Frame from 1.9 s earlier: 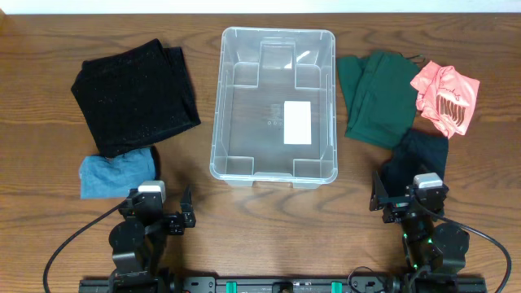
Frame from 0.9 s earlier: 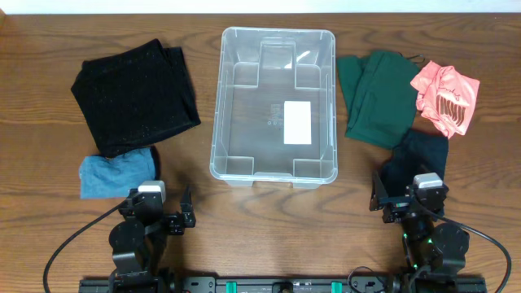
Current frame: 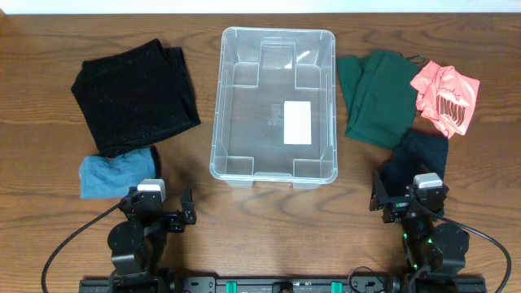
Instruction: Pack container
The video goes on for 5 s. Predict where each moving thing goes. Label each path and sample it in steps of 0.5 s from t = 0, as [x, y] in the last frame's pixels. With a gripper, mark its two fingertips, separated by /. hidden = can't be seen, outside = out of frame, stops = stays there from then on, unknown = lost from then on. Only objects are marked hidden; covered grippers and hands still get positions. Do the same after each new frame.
black folded garment: [136, 96] [136, 96] [136, 96] [136, 96] [136, 96] [136, 96] [137, 96] [139, 95] [137, 89] [114, 70] [199, 61]
robot's left gripper: [148, 181]/[190, 183] [126, 166]/[166, 157] [88, 93]/[137, 79] [40, 121]/[73, 93] [70, 123]/[87, 98] [85, 135]/[98, 111] [102, 123]/[117, 103] [111, 116]/[120, 105] [117, 107]/[118, 106] [98, 51]/[99, 50] [188, 19]/[190, 20]

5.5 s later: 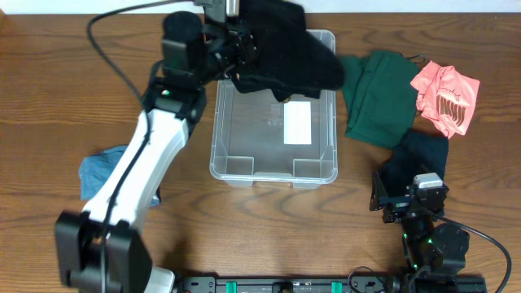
black folded garment: [283, 52] [285, 58] [289, 76] [286, 107] [282, 122] [280, 122] stops
robot's left gripper: [264, 22]/[267, 22] [280, 23]/[282, 23] [274, 75]/[276, 74] [271, 108]/[275, 108] [242, 136]/[263, 131] [223, 119]/[253, 112] [235, 91]/[248, 91] [237, 113]/[249, 113] [209, 69]/[251, 69] [70, 124]/[120, 103] [68, 193]/[92, 156]

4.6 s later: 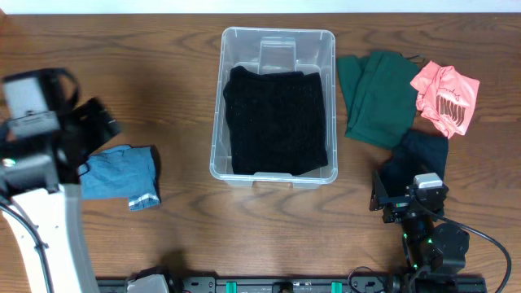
light blue folded garment: [121, 175] [121, 175] [121, 175] [121, 175] [124, 173] [117, 130] [183, 46] [224, 41] [264, 35] [286, 49] [285, 70]
robot's left gripper: [55, 148]/[100, 118] [75, 199]/[95, 161] [100, 213]/[117, 178] [97, 204]/[113, 171] [109, 178]/[111, 173] [101, 117]/[102, 116] [168, 42]/[169, 42] [238, 36]/[239, 35] [255, 8]/[256, 7] [280, 27]/[282, 27] [271, 77]/[272, 76]

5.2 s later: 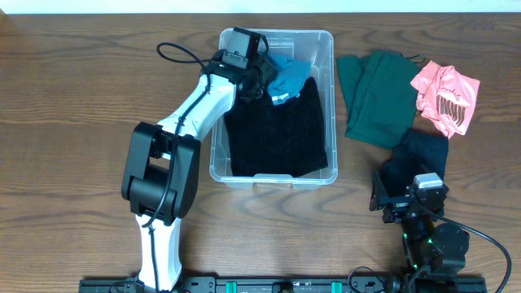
pink printed shirt: [446, 98] [446, 98] [446, 98] [446, 98] [446, 98] [446, 98] [446, 98] [446, 98] [444, 96] [438, 90] [436, 89]
robot's left gripper: [265, 79]/[272, 70] [258, 55]/[283, 28] [150, 69]/[190, 48] [76, 111]/[116, 84] [72, 113]/[111, 85] stops
robot's right gripper: [374, 171]/[418, 167] [374, 171]/[418, 167] [374, 171]/[418, 167] [377, 166]/[422, 161] [376, 147]/[416, 146] [369, 77]/[407, 70] [455, 107]/[480, 131] [463, 114]/[480, 140] [462, 101]/[472, 126] [433, 99]/[441, 117] [436, 111]/[439, 117]

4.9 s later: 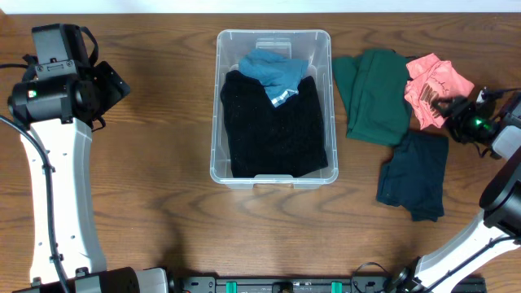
pink printed shirt: [436, 89] [429, 74] [412, 36] [315, 45] [266, 102] [270, 112] [281, 130] stops
robot's right gripper: [435, 104]/[441, 117] [444, 109]/[444, 109] [457, 27]/[457, 27] [311, 46]/[311, 45] [271, 102]/[272, 101] [275, 118]/[286, 110] [342, 77]/[375, 64] [424, 100]/[455, 120] [449, 135]/[474, 152] [441, 157]/[461, 174] [418, 150]/[437, 160]

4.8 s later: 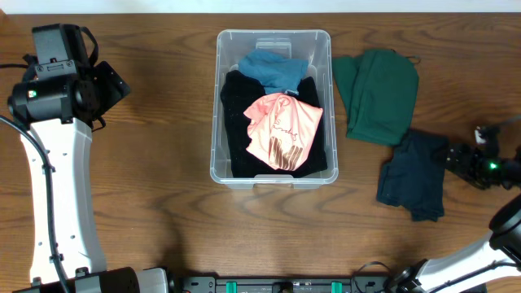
navy folded garment: [414, 174] [415, 172] [414, 153] [383, 76] [279, 71] [267, 83] [268, 79] stops
green folded garment: [377, 96] [377, 96] [377, 96] [377, 96] [377, 96] [377, 96] [377, 96] [377, 96] [377, 96] [373, 95] [365, 86]
robot's right gripper: [430, 155]/[451, 169] [424, 155]/[435, 162] [436, 134]/[436, 135] [395, 51]/[395, 51] [284, 56]/[284, 56] [275, 63]/[286, 65] [322, 19]/[342, 19] [405, 65]/[431, 83] [397, 99]/[423, 117] [381, 93]/[399, 108] [384, 92]/[384, 92]

